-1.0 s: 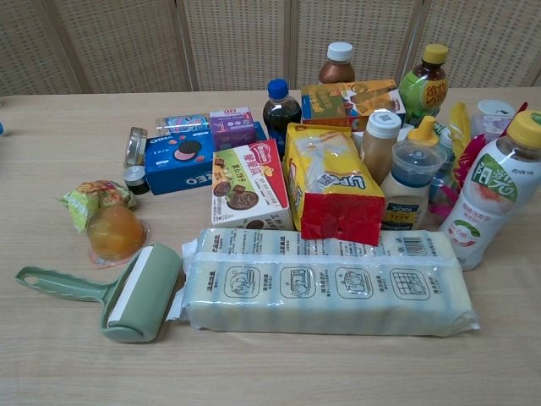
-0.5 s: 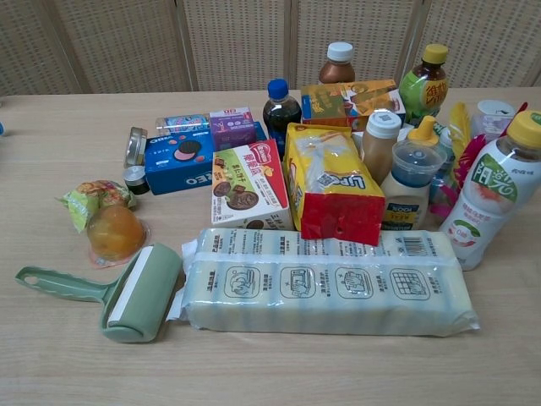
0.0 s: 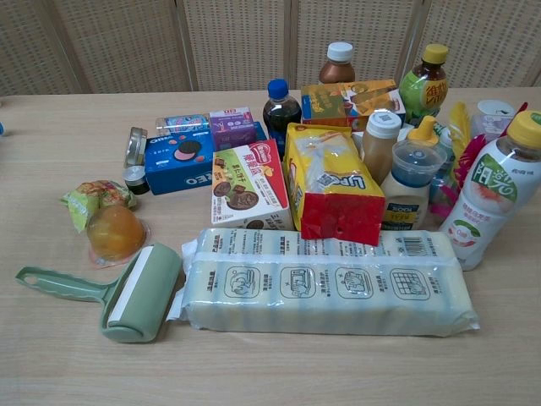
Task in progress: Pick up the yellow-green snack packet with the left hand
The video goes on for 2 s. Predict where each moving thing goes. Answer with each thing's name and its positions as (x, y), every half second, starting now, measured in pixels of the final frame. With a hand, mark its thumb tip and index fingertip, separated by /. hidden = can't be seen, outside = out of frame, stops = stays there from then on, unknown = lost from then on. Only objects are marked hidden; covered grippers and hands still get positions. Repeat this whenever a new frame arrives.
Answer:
yellow-green snack packet: (97, 202) (98, 201) (101, 200) (89, 180) (20, 59)
left robot hand: outside (24, 220)/(51, 144) (83, 226)/(104, 183) (75, 201)/(85, 162) outside

